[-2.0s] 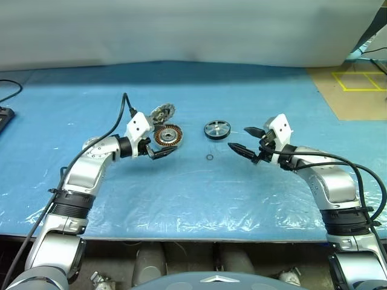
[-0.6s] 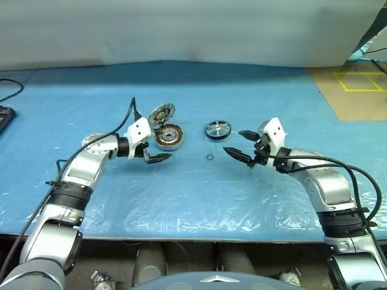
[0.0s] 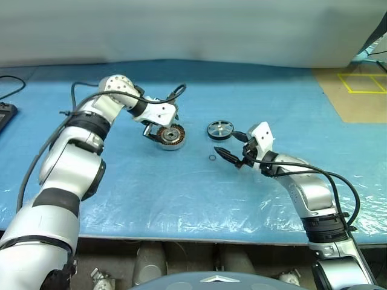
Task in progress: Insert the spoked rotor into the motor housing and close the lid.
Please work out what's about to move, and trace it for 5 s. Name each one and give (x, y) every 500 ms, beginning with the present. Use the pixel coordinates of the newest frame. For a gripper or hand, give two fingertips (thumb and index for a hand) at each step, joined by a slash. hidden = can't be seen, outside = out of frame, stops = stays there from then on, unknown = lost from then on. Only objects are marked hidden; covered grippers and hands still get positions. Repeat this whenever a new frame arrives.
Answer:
round motor housing with copper coils: (171, 137) (175, 136) (175, 136) (175, 136) (175, 136) (175, 136) (175, 139) (181, 151) (182, 164) (183, 170) (185, 173)
silver motor lid: (165, 114) (169, 113) (169, 112) (169, 112) (169, 112) (169, 112) (170, 115) (176, 124) (180, 137) (180, 141) (184, 148)
left gripper: (167, 144)/(179, 120) (152, 149)/(173, 125) (157, 152)/(181, 129) (157, 147)/(181, 125) (155, 150)/(181, 128) (159, 151)/(181, 131) (165, 151)/(180, 134) (169, 162)/(185, 145) (167, 174)/(186, 156) (163, 182)/(183, 158) (156, 189)/(174, 153)
right gripper: (213, 147)/(230, 133) (227, 145)/(244, 129) (226, 140)/(242, 123) (227, 141)/(242, 124) (227, 140)/(243, 123) (226, 140)/(242, 124) (226, 140)/(242, 123) (226, 139)/(243, 122) (225, 141)/(242, 125) (224, 142)/(240, 126) (222, 145)/(238, 128)

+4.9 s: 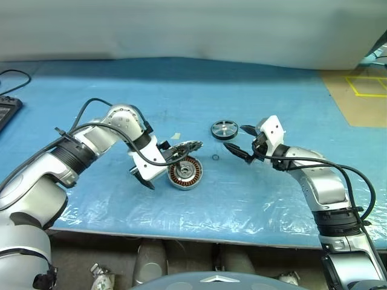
small dark ring washer: (215, 157) (213, 157) (210, 156) (209, 155) (208, 155) (200, 157) (188, 161) (181, 164) (179, 166) stops
spoked rotor: (224, 130) (221, 129) (218, 129) stops
left gripper: (155, 190)/(175, 153) (159, 186)/(170, 152) (164, 182)/(164, 151) (168, 185)/(165, 156) (170, 190)/(167, 162) (169, 193)/(165, 164) (165, 195)/(162, 167) (163, 196)/(158, 167) (162, 195)/(156, 167) (161, 196)/(156, 168) (160, 197)/(155, 170)
right gripper: (223, 143)/(239, 126) (216, 152)/(231, 136) (208, 162)/(223, 146) (206, 160)/(216, 149) (204, 158)/(210, 149) (197, 159)/(200, 154) (186, 164)/(188, 158) (179, 167)/(181, 160) (177, 170)/(179, 162) (175, 172)/(178, 162) (172, 175)/(178, 159)

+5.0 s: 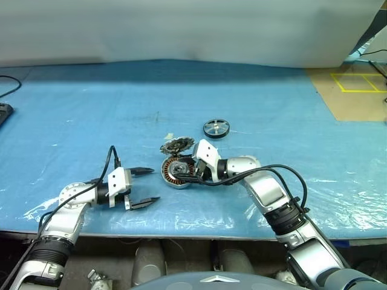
right gripper: (172, 175)/(178, 159) (173, 170)/(176, 163) (173, 170)/(175, 166) (175, 168)/(177, 163) (175, 167)/(177, 162) (175, 166)/(177, 161) (174, 168)/(176, 164) (175, 169)/(176, 165) (175, 169)/(176, 167) (176, 169)/(177, 167) (180, 163)/(182, 161)

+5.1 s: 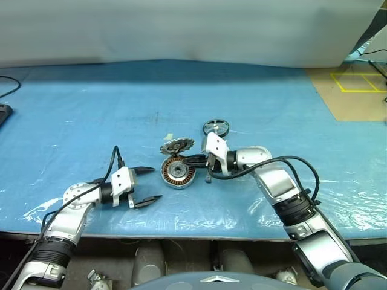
spoked rotor: (216, 129) (216, 129) (216, 129) (216, 129) (216, 129) (216, 129) (216, 129) (217, 130) (217, 129) (225, 144) (212, 155)
right gripper: (181, 162)/(183, 159) (180, 164)/(181, 161) (174, 168)/(175, 165) (188, 160)/(191, 155) (220, 140)/(229, 130) (221, 124)/(232, 110) (211, 131)/(219, 116) (213, 134)/(220, 121) (214, 133)/(220, 123) (225, 147)/(229, 138) (212, 158)/(215, 148)

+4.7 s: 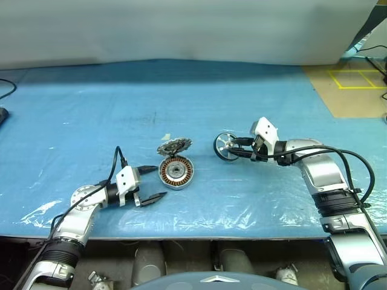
spoked rotor: (227, 147) (202, 160) (186, 168) (182, 167) (180, 166) (178, 168) stops
right gripper: (227, 150)/(230, 141) (203, 164)/(205, 152) (187, 172)/(188, 159) (183, 170)/(185, 158) (181, 169)/(182, 158) (179, 165)/(181, 158) (178, 162)/(179, 159) (179, 164)/(180, 161) (188, 162)/(190, 159) (210, 143)/(211, 141) (175, 140)/(176, 137)

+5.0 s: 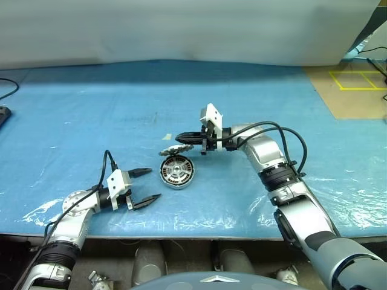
silver motor lid: (176, 150) (174, 162) (174, 170) (174, 170) (175, 170) (175, 163) (175, 153) (175, 150) (175, 151) (176, 158) (176, 164)
right gripper: (175, 140)/(176, 137) (172, 157)/(174, 155) (175, 165)/(177, 162) (185, 158)/(187, 152) (194, 150)/(198, 143) (198, 146)/(202, 138) (197, 144)/(202, 136) (192, 138)/(195, 132) (179, 141)/(180, 139) (178, 149)/(180, 143) (178, 158)/(181, 147)
human right hand: outside outside outside outside (178, 190)/(157, 161) (179, 169)/(161, 147) (185, 126)/(169, 109) (250, 85)/(247, 69) outside outside outside

